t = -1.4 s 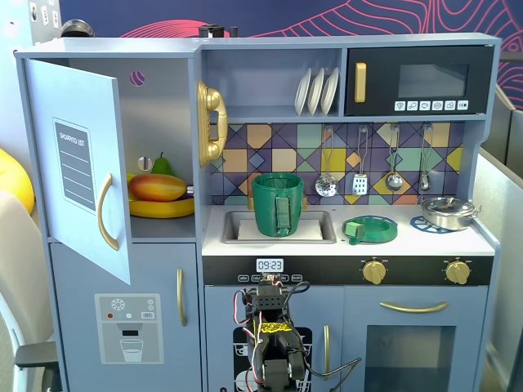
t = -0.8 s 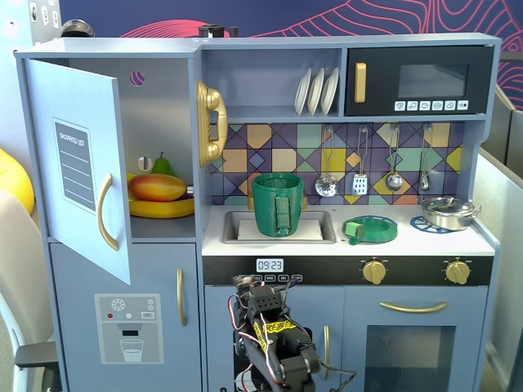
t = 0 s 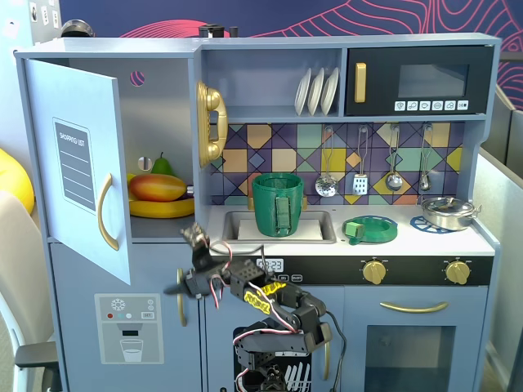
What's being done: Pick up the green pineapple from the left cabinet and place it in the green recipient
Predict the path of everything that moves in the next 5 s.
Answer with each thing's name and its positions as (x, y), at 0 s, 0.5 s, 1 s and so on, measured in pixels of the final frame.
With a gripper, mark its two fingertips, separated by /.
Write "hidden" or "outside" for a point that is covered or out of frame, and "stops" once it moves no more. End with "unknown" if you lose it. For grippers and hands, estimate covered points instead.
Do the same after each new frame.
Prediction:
green toy pineapple: hidden hidden hidden hidden hidden hidden hidden hidden hidden (135, 203) (171, 182)
gripper: (178, 267)/(166, 275) (163, 232)/(143, 240) (159, 212)/(130, 222) (153, 203)/(121, 215) (145, 200)/(111, 214) (137, 201)/(102, 216) (130, 197)/(92, 213) (124, 198)/(90, 213) (122, 201)/(115, 205) (137, 191)/(130, 196) (168, 169)/(160, 174)

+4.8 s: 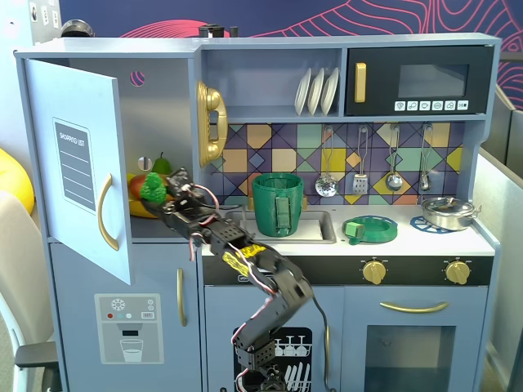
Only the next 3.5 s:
green toy pineapple: (154, 190) (196, 170) (239, 150) (265, 138) hidden hidden hidden hidden
gripper: (155, 175)/(147, 180) (199, 154)/(191, 159) (257, 133)/(248, 134) (278, 126)/(270, 127) (278, 148)/(270, 149) (278, 149)/(269, 151) (278, 151)/(249, 152) (268, 165)/(239, 165)

